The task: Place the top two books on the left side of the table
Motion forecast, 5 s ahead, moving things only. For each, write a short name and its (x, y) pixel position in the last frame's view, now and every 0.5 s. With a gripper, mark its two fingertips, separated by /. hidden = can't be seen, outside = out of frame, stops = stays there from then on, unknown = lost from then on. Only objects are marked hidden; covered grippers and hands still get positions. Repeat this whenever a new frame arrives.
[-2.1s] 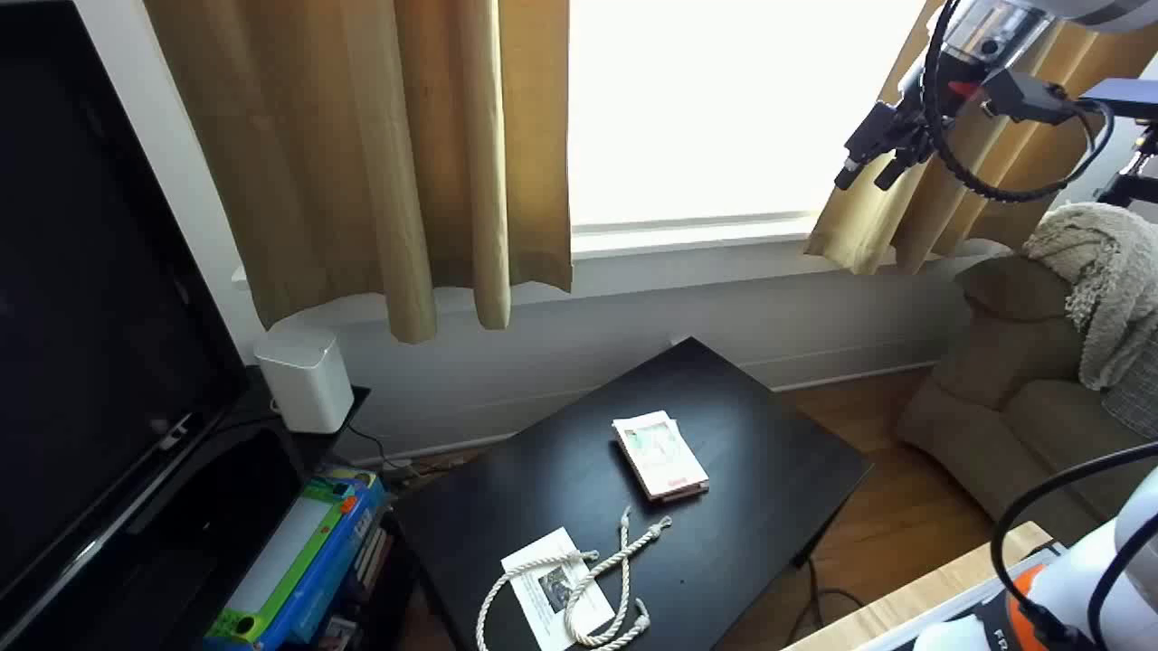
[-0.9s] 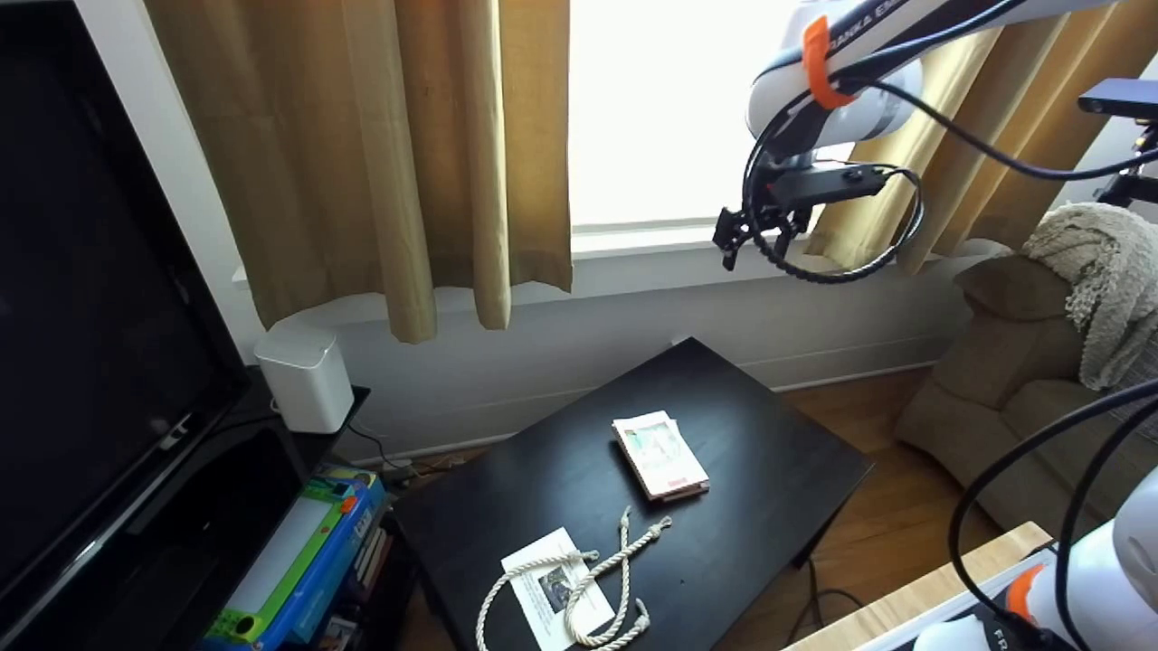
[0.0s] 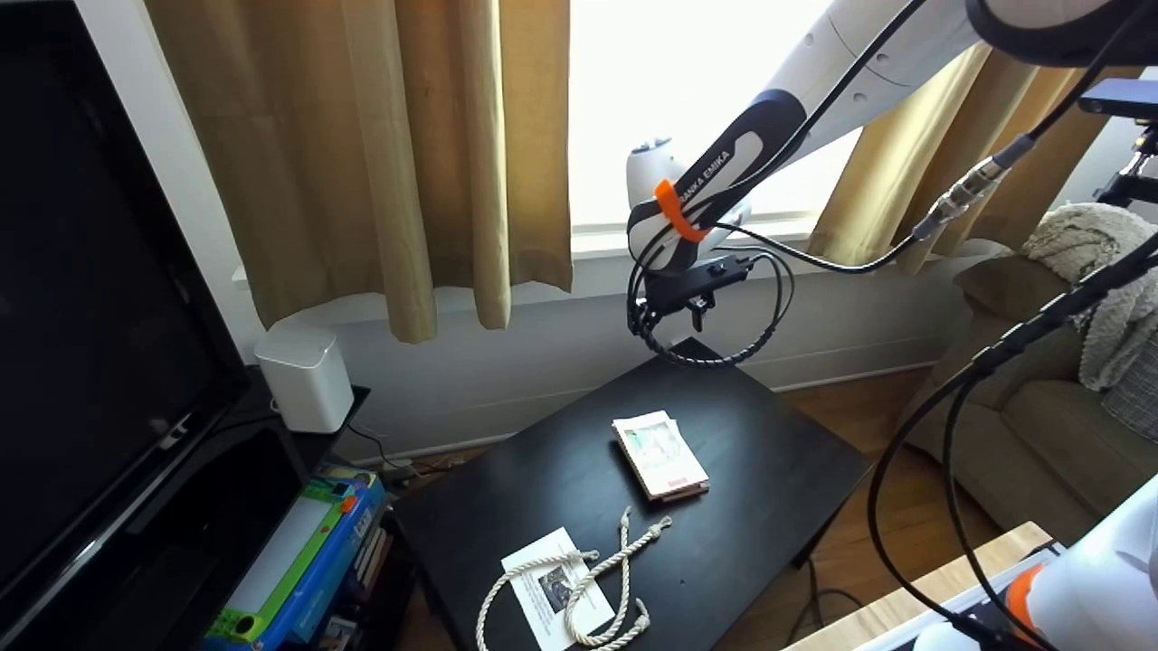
gripper: (696, 328)/(653, 346) (687, 339)/(645, 360) (667, 396)/(629, 426) (666, 415)/(630, 446) (670, 419)/(635, 449) (668, 439)/(635, 469) (664, 455)/(633, 486) (662, 460)/(634, 492) (667, 461)/(641, 494) (670, 464)/(645, 498) (672, 458)/(651, 496)

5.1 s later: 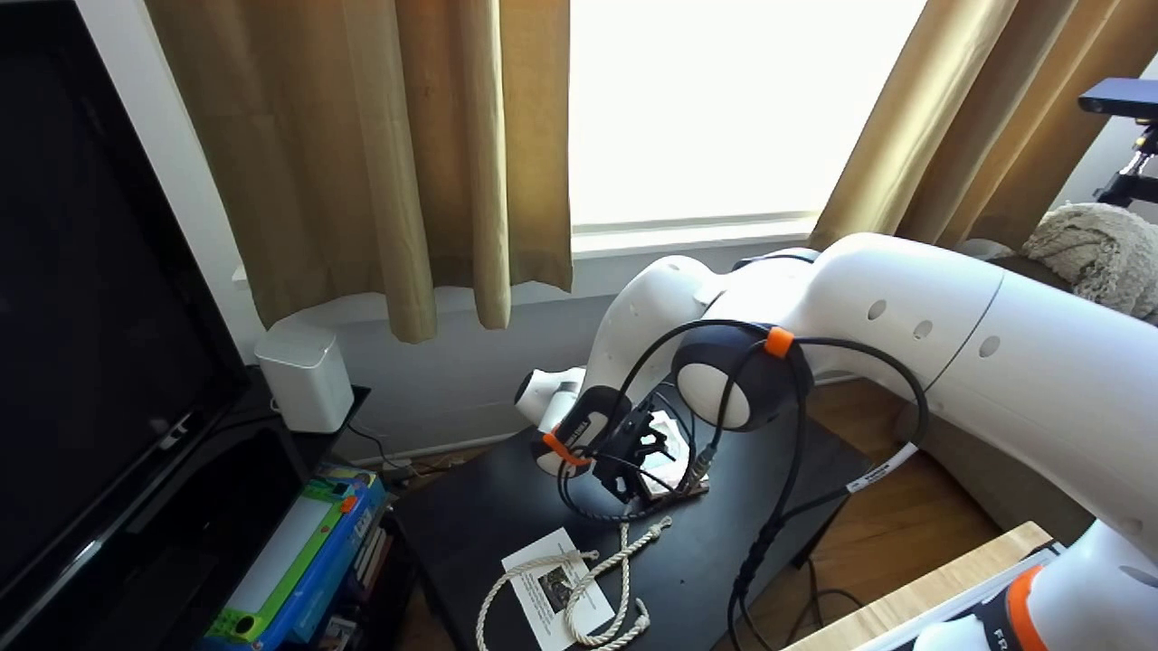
gripper: (672, 458)/(651, 496) (671, 456)/(649, 493) (666, 458)/(645, 497) (678, 454)/(660, 493) (677, 456)/(660, 495) (677, 456)/(662, 496) (678, 465)/(669, 490) (676, 475)/(674, 484) (672, 473)/(670, 479) (669, 474)/(668, 479) (660, 473)/(659, 478)

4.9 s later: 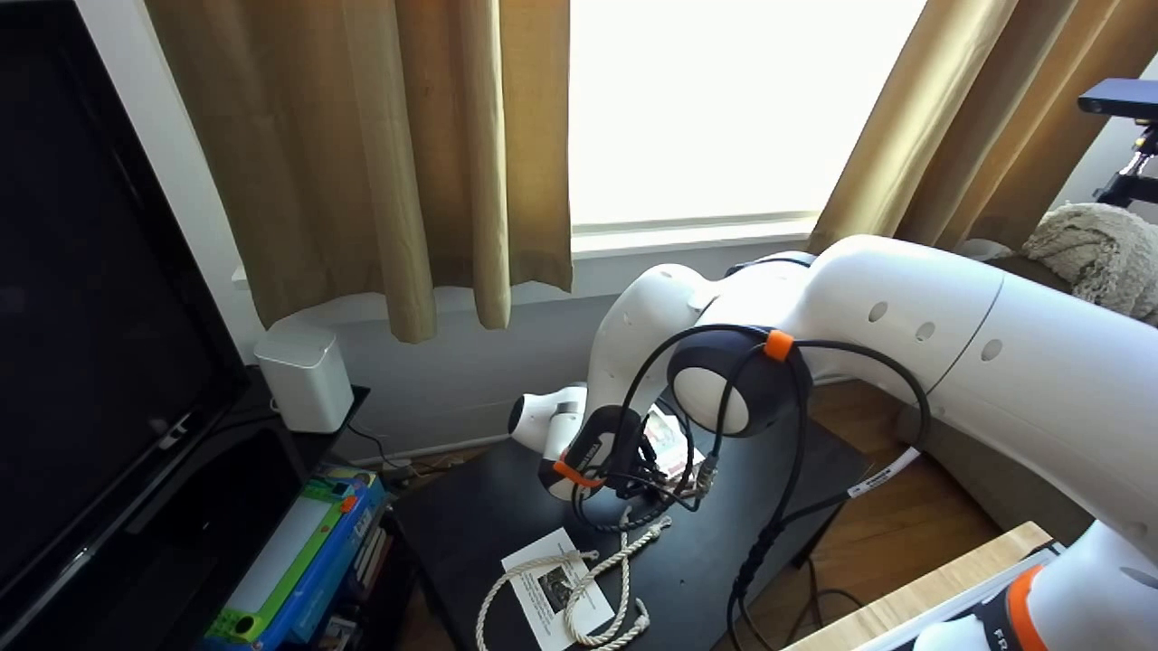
thin white illustrated book: (662, 443) (642, 445) (615, 450) (608, 454) (600, 458) (595, 462) stops
gripper: (664, 474)/(662, 479) (637, 475)/(636, 480) (616, 480)/(614, 485) (598, 489)/(594, 493) (593, 493)/(589, 498) (598, 483)/(578, 506) (626, 469)/(601, 506) (659, 444)/(645, 486) (661, 441)/(649, 483) (666, 446)/(653, 489) (676, 450)/(659, 489)

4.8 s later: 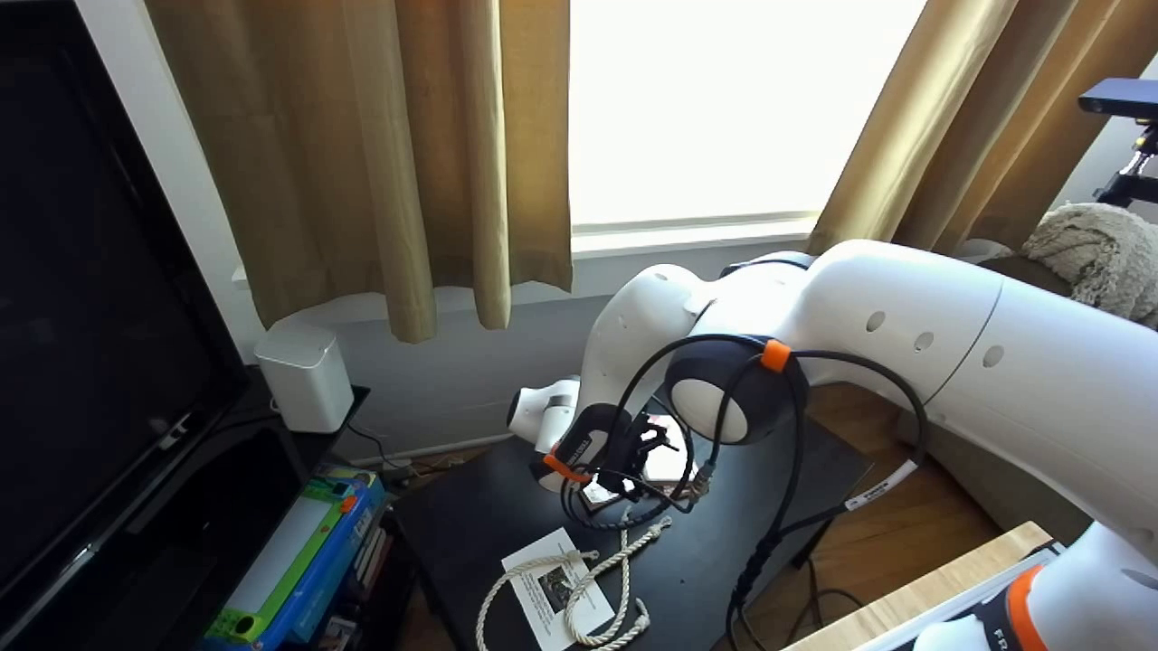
small cream paperback: (662, 450) (662, 450) (662, 450) (663, 450) (667, 448) (670, 446) (671, 445) (673, 443) (668, 442) (649, 443) (624, 445)
gripper: (675, 448)/(660, 489) (675, 451)/(655, 487) (670, 450)/(649, 486) (668, 453)/(647, 488) (678, 446)/(657, 481) (680, 450)/(663, 479) (678, 464)/(673, 473) (676, 464)/(672, 471) (663, 464)/(659, 470) (648, 463)/(644, 470) (628, 471)/(625, 478)

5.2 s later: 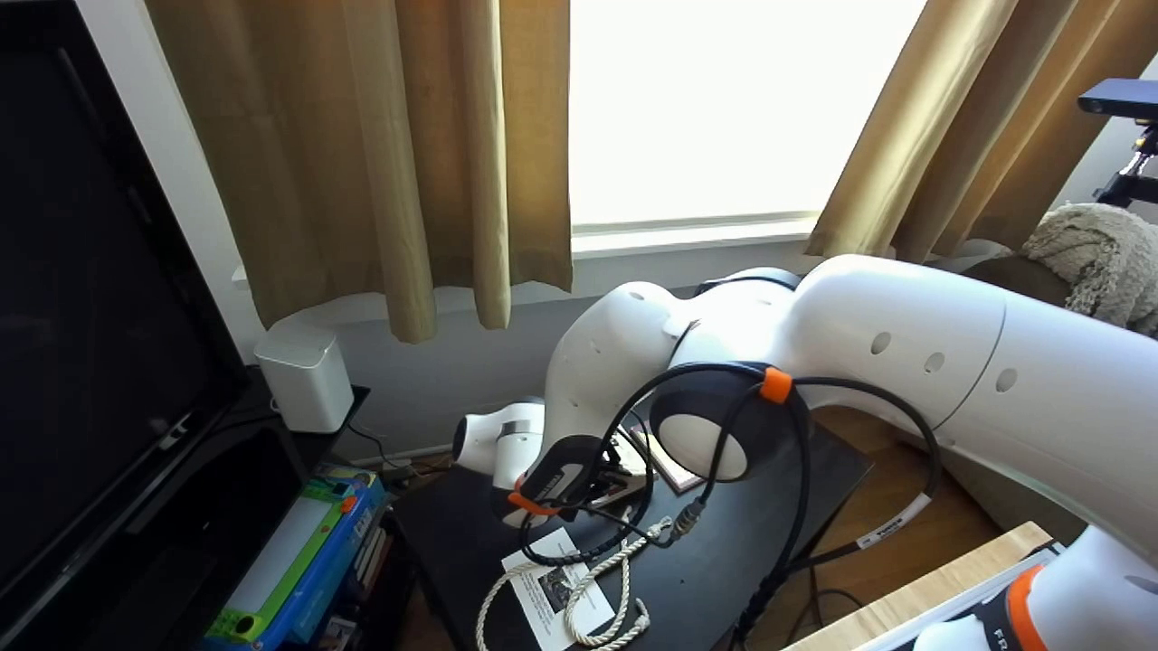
gripper: (628, 471)/(625, 478) (628, 468)/(626, 476) (631, 464)/(629, 471) (612, 466)/(609, 474) (607, 471)/(604, 478) (607, 474)/(603, 483) (606, 464)/(590, 495) (601, 453)/(577, 488) (598, 444)/(568, 475) (597, 434)/(563, 461) (614, 406)/(578, 430)

